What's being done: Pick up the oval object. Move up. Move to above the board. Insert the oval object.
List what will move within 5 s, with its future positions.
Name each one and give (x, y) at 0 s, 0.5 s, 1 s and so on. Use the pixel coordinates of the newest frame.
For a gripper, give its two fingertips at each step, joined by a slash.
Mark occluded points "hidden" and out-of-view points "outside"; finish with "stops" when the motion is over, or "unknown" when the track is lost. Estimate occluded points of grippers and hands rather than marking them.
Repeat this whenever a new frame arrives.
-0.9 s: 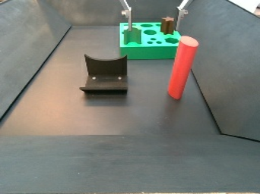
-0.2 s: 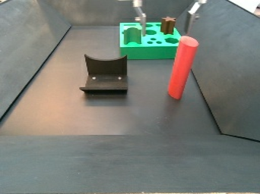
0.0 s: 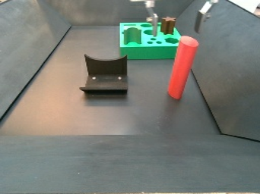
red oval peg: (183, 67) (183, 67) (187, 67) (184, 65) (181, 63) (186, 47) (194, 30) (199, 20) (204, 10) (182, 5) (160, 1)
gripper: (156, 35)/(193, 32) (170, 53)/(205, 49) (181, 59)/(196, 57) (178, 57)/(192, 55) (174, 54)/(189, 53) (178, 37)/(194, 36) (187, 13)/(204, 13) outside outside outside outside

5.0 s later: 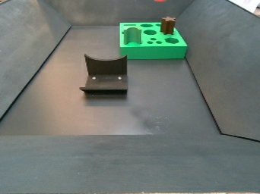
red oval peg: (160, 1) hidden hidden hidden (141, 3) (141, 4) (141, 5) (143, 6) (147, 7) (149, 10) (149, 12)

